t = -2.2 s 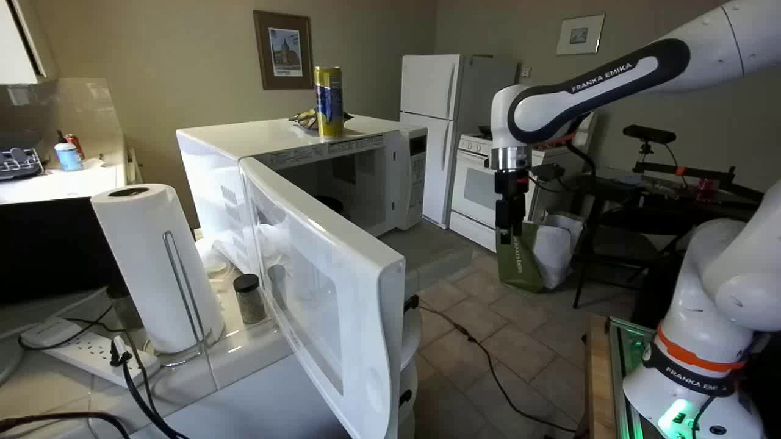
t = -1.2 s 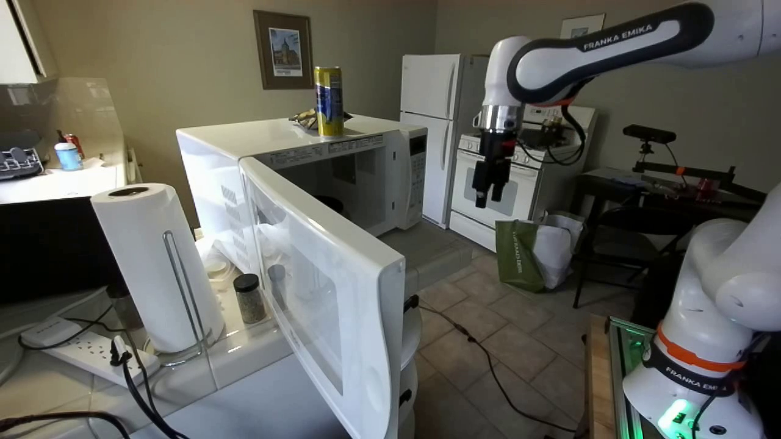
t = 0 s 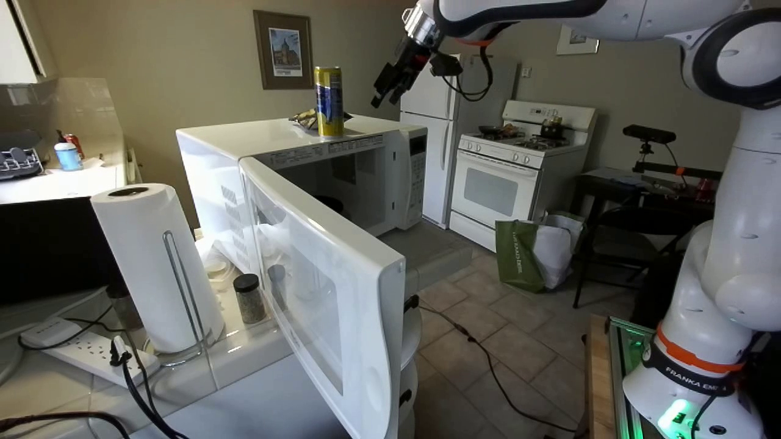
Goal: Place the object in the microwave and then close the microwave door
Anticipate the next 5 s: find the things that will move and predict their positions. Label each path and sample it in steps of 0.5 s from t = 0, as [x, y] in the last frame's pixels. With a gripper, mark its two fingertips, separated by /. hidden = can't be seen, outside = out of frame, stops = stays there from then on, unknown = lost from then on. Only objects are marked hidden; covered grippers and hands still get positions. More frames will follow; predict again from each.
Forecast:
dark snack bag: [321, 121] [321, 121] [321, 121] [321, 121] [321, 119] [332, 113] [366, 108] [408, 122] [440, 167] [430, 205] [384, 212]
gripper: [390, 103]/[374, 107] [367, 103]/[354, 106] [356, 105]/[342, 104] [344, 112]/[331, 109] [336, 113]/[331, 112] [338, 107]/[338, 107] [377, 98]/[376, 98] [422, 110]/[422, 110] [470, 151]/[469, 151] [444, 199]/[444, 199] [395, 205]/[395, 205]

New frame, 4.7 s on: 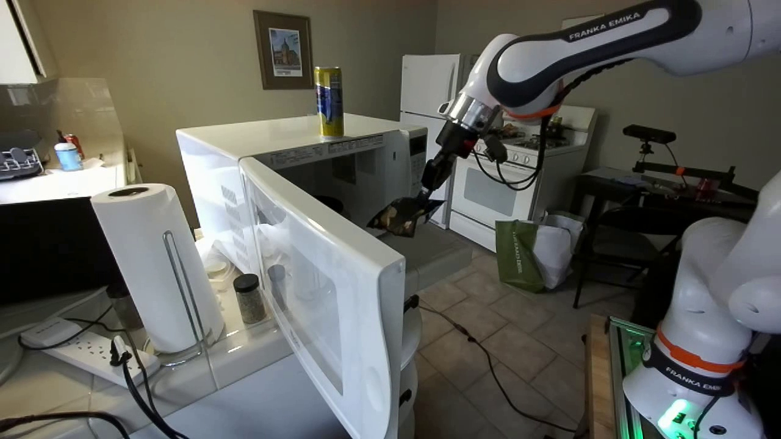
dark snack bag: [405, 216] [366, 209] [358, 206] [351, 202] [329, 192] [313, 192] [307, 197] [311, 201] [318, 204] stops
gripper: [420, 204]/[420, 204] [379, 206]/[379, 206] [370, 204]/[370, 204] [365, 199]/[365, 199] [342, 189]/[341, 189] [323, 192]/[323, 192] [320, 196]/[316, 195] [331, 205]/[314, 201] [334, 194]/[311, 187] [378, 214]/[357, 215] [399, 198]/[379, 205]

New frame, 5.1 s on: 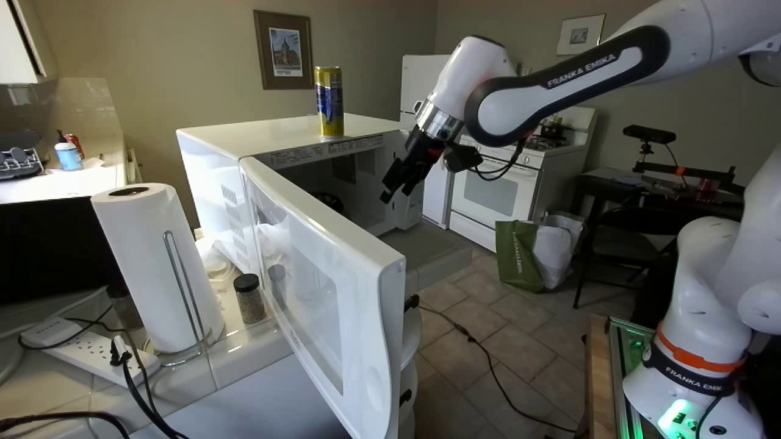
white microwave door: [326, 299] [326, 299] [326, 299] [326, 299] [334, 294] [344, 286] [364, 258] [368, 237] [358, 221] [343, 210] [335, 207]
gripper: [403, 194]/[384, 202] [401, 161]/[389, 167] [351, 147]/[350, 147] [306, 221]/[306, 221] [286, 253]/[286, 253] [305, 232]/[305, 232] [344, 200]/[344, 200] [357, 190]/[356, 190] [360, 181]/[360, 181] [356, 162]/[355, 162] [354, 156]/[354, 156]

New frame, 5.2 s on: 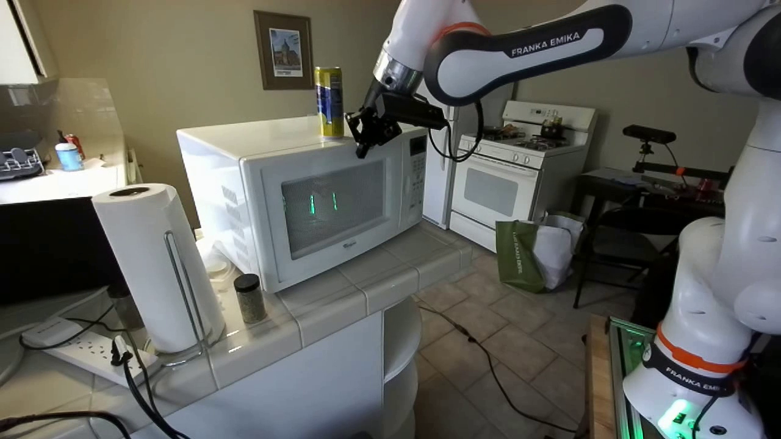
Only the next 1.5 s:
gripper: [360, 155]/[360, 155] [394, 159]/[390, 160] [434, 144]/[418, 147] [460, 131]/[448, 138]

